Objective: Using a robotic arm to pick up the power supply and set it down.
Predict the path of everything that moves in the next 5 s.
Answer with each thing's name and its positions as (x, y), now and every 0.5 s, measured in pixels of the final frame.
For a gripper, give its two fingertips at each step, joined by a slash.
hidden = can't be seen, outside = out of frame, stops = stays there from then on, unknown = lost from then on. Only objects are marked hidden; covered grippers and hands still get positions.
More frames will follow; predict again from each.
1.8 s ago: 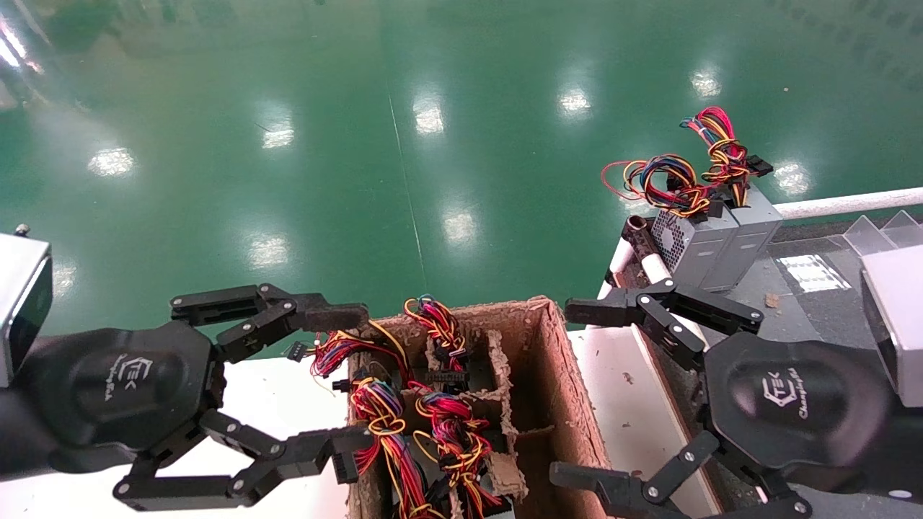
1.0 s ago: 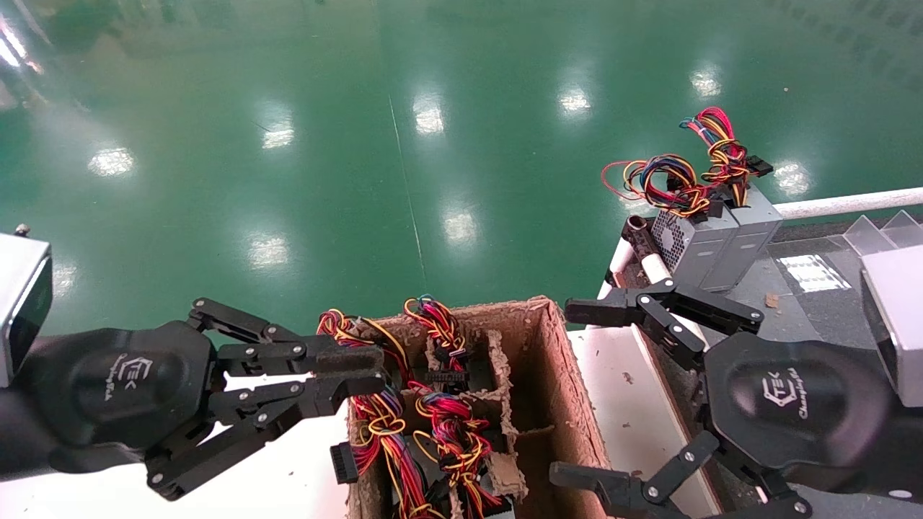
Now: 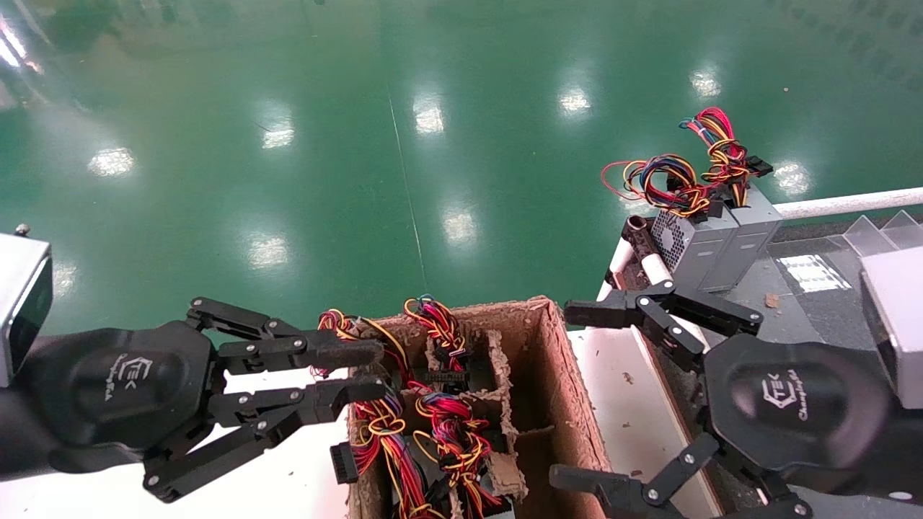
gray power supply with cables: hidden hidden hidden hidden hidden hidden (454, 507) (500, 476) (615, 344) (747, 244) (810, 270)
robot's left gripper: (383, 382)/(383, 362) (377, 411)/(377, 338) (361, 447)/(363, 313) (350, 463)/(355, 304) stops
robot's right gripper: (548, 485)/(556, 356) outside/(505, 495) outside outside outside outside outside (511, 490)/(513, 474) (637, 273)/(641, 260) (807, 172)/(815, 162) (856, 203)/(864, 195)

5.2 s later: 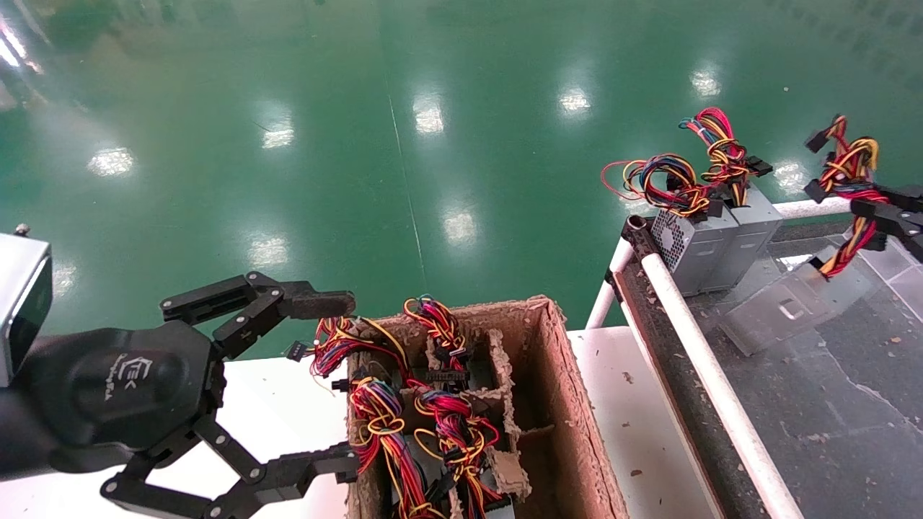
gray power supply with cables: (803, 280) (787, 257) (789, 239) (786, 214) (779, 211) (777, 215) (780, 219) stops
robot's right gripper: (847, 204)/(855, 197) (825, 177)/(832, 171) (808, 158)/(815, 151) (791, 143)/(798, 137) (781, 137)/(788, 131) (780, 140)/(794, 127) (757, 137)/(790, 106) (702, 166)/(744, 117) (642, 226)/(677, 162) (582, 350)/(602, 258) (553, 501)/(558, 359)

